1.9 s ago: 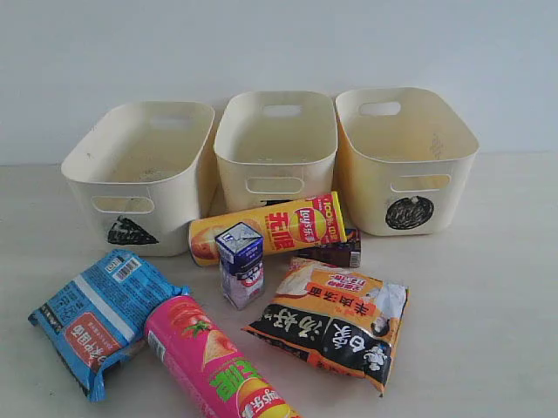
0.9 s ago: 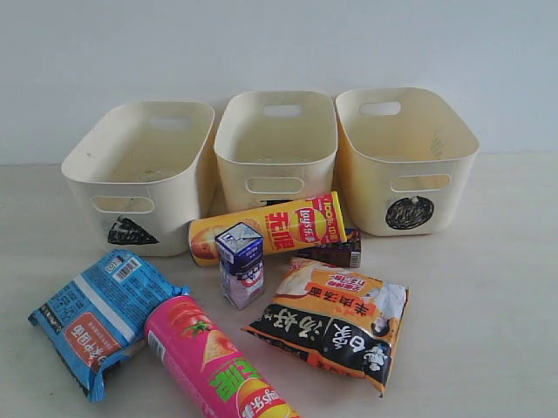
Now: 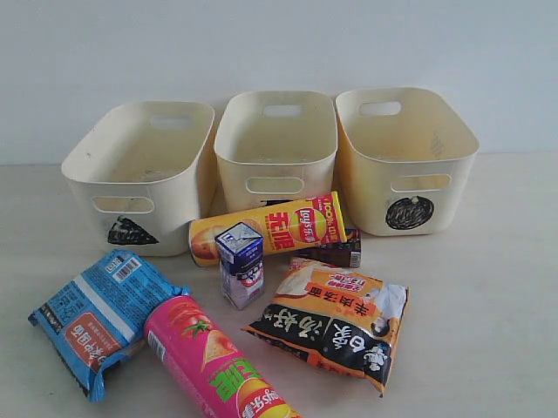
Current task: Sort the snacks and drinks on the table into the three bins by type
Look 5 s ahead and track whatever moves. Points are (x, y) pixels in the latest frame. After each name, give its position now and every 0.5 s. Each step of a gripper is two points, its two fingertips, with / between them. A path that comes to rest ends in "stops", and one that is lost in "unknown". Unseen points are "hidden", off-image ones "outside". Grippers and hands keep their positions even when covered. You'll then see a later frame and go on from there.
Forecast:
orange and black noodle packet: (331, 320) (331, 320) (331, 320) (331, 320) (331, 320) (328, 317) (330, 316) (336, 317) (338, 306) (357, 305) (378, 219)
robot's right gripper: outside outside (499, 267)/(502, 267) (396, 253)/(397, 254) (383, 291)/(424, 340) (350, 274)/(390, 326) (371, 301)/(380, 310) (380, 301)/(381, 302) (375, 264)/(376, 265) (379, 248)/(380, 248) (366, 232)/(366, 232)

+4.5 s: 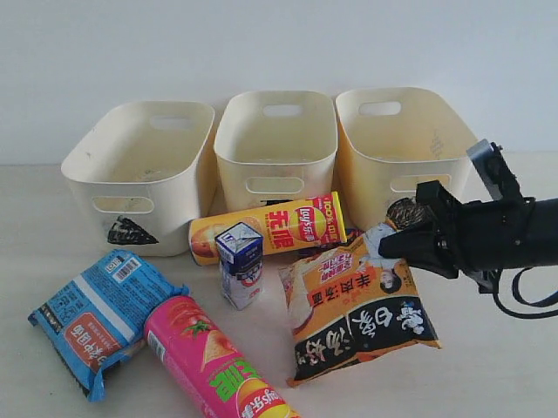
orange and black noodle packet: (357, 305) (378, 219) (398, 134) (418, 48) (430, 71) (417, 109) (389, 158) (384, 168) stops
robot's right gripper: (379, 248)/(380, 248) (366, 232)/(366, 232) (376, 154)/(376, 155) outside (440, 1)/(440, 2) (441, 69)/(442, 71) (449, 46)/(464, 65) (484, 124)/(484, 124) (447, 192)/(447, 192) (324, 223)/(371, 210) (219, 240)/(285, 210)

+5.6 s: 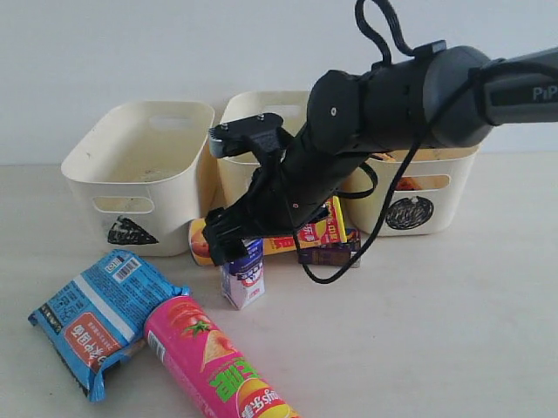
blue and white milk carton: (241, 266) (241, 266) (242, 265) (232, 130) (260, 103) (289, 77) (292, 122) (305, 167) (314, 166) (318, 165) (318, 165)
yellow chip can: (268, 229) (268, 229) (269, 227) (269, 227) (269, 227) (269, 227) (269, 227) (268, 230) (265, 261) (266, 292) (266, 292)
robot's right gripper: (212, 259)/(273, 231) (206, 273)/(266, 247) (219, 262)/(249, 248) (204, 127)/(240, 113) (202, 16)/outside (269, 75)/(299, 58) (274, 122)/(301, 108) (263, 118)/(315, 95) (279, 44)/(312, 34) (327, 101)/(328, 101) (455, 105)/(456, 105)

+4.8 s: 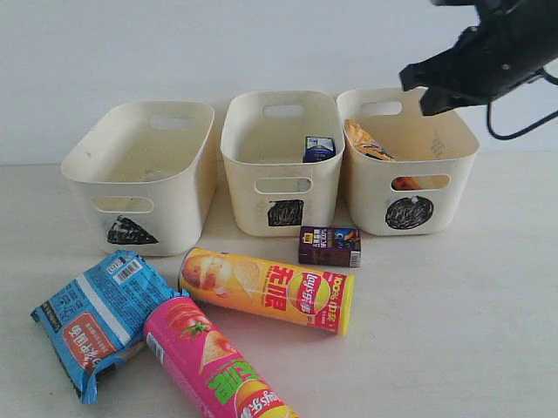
robot's left gripper: outside outside outside outside outside outside outside (105, 365)/outside (176, 283)/(135, 406) (237, 309)/(186, 416) (258, 351)/outside
robot's right gripper: (416, 109)/(417, 109) outside outside outside outside outside outside outside outside stops

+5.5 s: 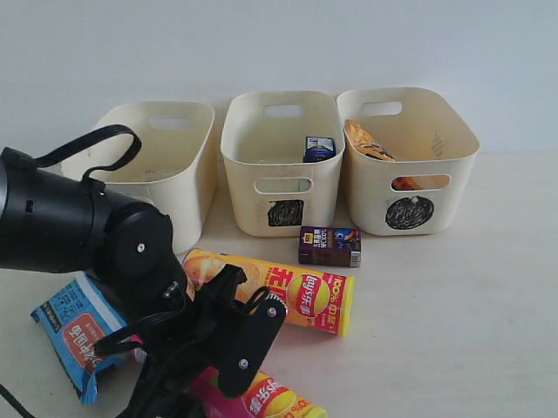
pink chip can: (227, 383) (274, 282) (163, 94) (135, 53) (149, 75) (152, 145) (152, 182) (158, 184) (164, 184) stops
robot's left gripper: (256, 359)/outside (286, 287)/(279, 372) (144, 29)/(206, 47) (119, 50)/(175, 50) (138, 80)/(185, 76) (161, 125)/(214, 117) (165, 61)/(198, 54) outside outside (151, 186)/(151, 191) (235, 223)/(218, 307)

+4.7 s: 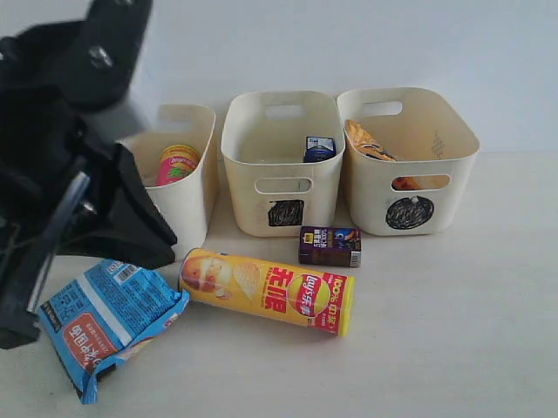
yellow chip can: (266, 292) (266, 292) (266, 292) (267, 293) (266, 293) (224, 146) (190, 98) (162, 115) (133, 132) (127, 151) (135, 171)
robot's left gripper: (169, 254)/(167, 262) (261, 227)/(242, 314) (300, 244)/(284, 322) (316, 273)/(297, 346) (317, 273)/(302, 329) (289, 105)/(319, 165) outside (93, 60)/(142, 56) (122, 89)/(167, 89) (104, 83)/(169, 83) (76, 28)/(80, 28)

